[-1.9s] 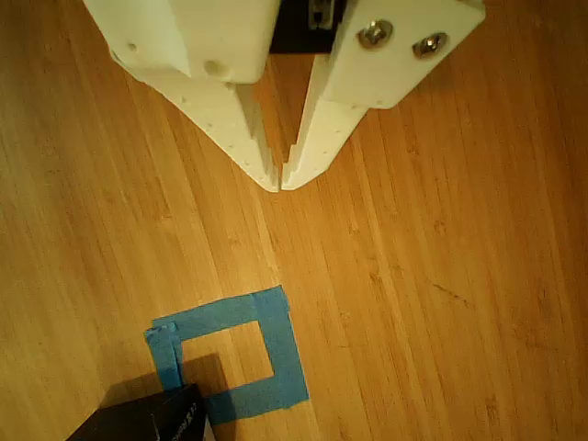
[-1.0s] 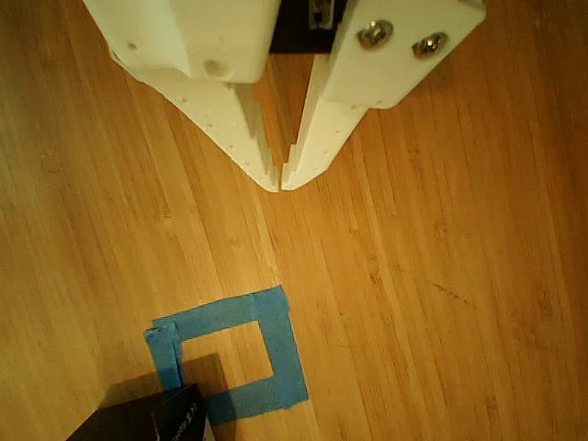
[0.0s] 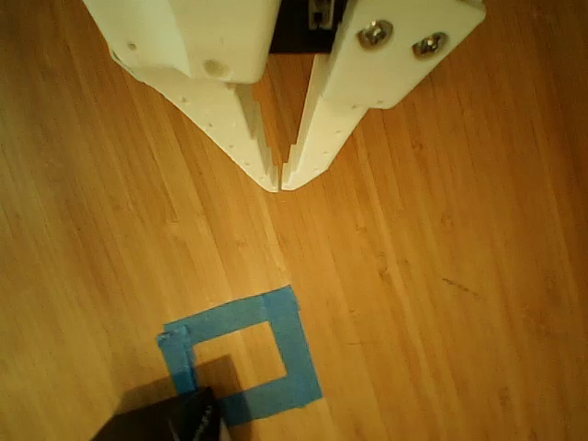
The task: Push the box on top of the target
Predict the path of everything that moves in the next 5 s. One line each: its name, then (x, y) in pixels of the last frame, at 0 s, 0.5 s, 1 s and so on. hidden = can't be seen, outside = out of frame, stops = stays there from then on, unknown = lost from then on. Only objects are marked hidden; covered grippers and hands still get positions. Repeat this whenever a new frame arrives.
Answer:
black and white cardboard box: (158, 439) (196, 387) (232, 339) (272, 288) (301, 228) (293, 172) (270, 129) (271, 102) (273, 86) (270, 94) (282, 94)

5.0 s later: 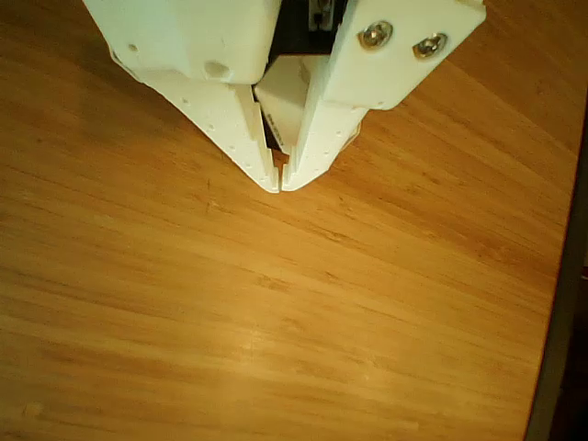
black and white cardboard box: (282, 94) (288, 94) (294, 95) (300, 96) (302, 96) (305, 96) (300, 85) (294, 72) (288, 60) (274, 55) (257, 53)

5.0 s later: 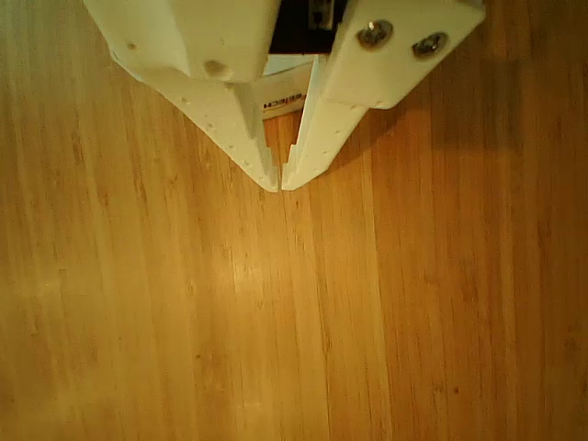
black and white cardboard box: (257, 53) (254, 71) (251, 80) (248, 76) (246, 73) (280, 81) (291, 81) (305, 83) (319, 88) (312, 79) (271, 112)

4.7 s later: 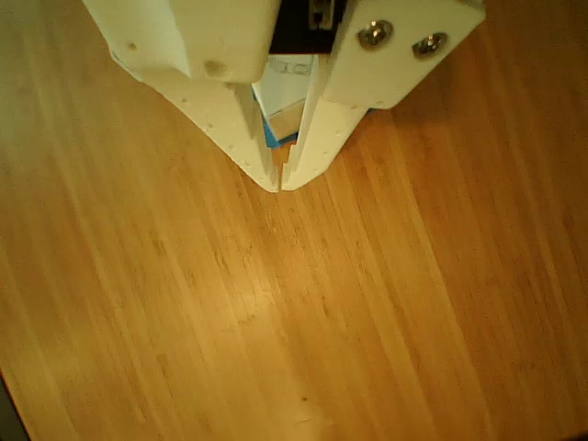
black and white cardboard box: (306, 73) (249, 138) (222, 196) (241, 243) (237, 254) (237, 256) (262, 268) (277, 303) (276, 348) (274, 393) (277, 411)

